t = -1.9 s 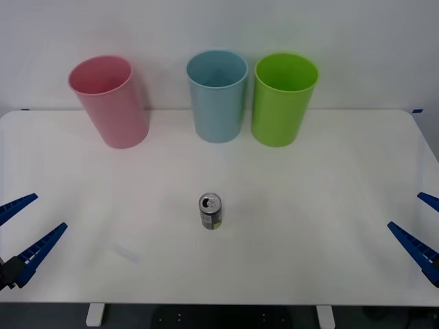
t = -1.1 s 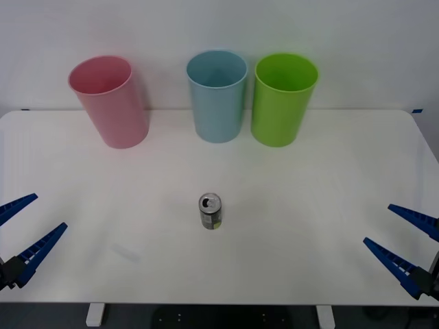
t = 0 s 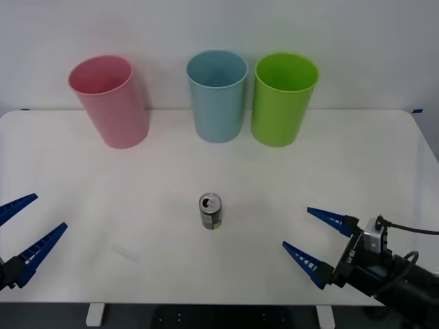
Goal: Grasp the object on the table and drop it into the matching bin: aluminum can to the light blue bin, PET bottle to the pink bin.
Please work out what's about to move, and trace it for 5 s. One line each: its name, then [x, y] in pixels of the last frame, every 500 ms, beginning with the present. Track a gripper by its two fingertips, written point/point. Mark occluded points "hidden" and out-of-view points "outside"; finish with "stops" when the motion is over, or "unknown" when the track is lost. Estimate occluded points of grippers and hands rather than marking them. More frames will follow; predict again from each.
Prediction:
black aluminum can: [211, 211] [211, 211] [211, 211] [211, 211] [211, 211] [211, 211] [211, 211] [213, 211] [216, 208] [223, 201] [242, 182]
robot's right gripper: [286, 242]/[309, 211] [258, 238]/[283, 208] [236, 234]/[263, 207] [220, 228]/[249, 202] [206, 219]/[234, 196] [196, 217]/[225, 193] [193, 218]/[222, 193] [202, 211]/[214, 200] [207, 205]/[209, 204] [214, 194]/[215, 193] [236, 177]/[237, 176]

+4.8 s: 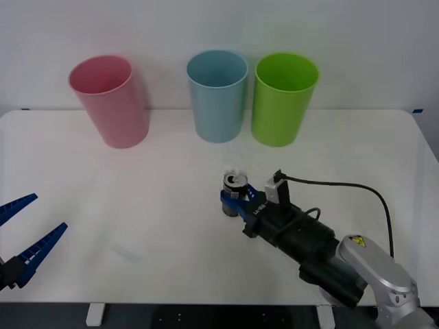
black aluminum can: [234, 195] [254, 163] [256, 124] [255, 83] [241, 57] [224, 40] [217, 30] [216, 28] hidden hidden hidden
robot's right gripper: [226, 186]/[228, 185] [246, 154]/[248, 153] [254, 104]/[256, 103] [252, 69]/[253, 68] [231, 48]/[233, 47] [214, 30]/[216, 30] [209, 21]/[211, 20] [208, 20]/[212, 20] [192, 24]/[227, 17] [194, 31]/[234, 22] [210, 59]/[248, 44]

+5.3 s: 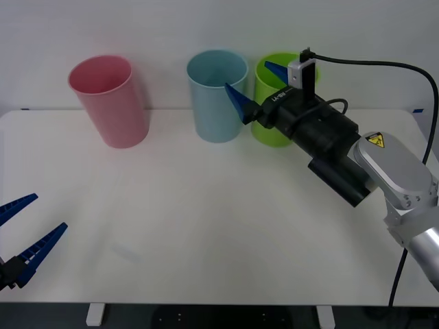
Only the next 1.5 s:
robot's right gripper: [226, 81]/[262, 63] [258, 126]/[290, 98] [298, 167]/[325, 133] [343, 206]/[366, 166]

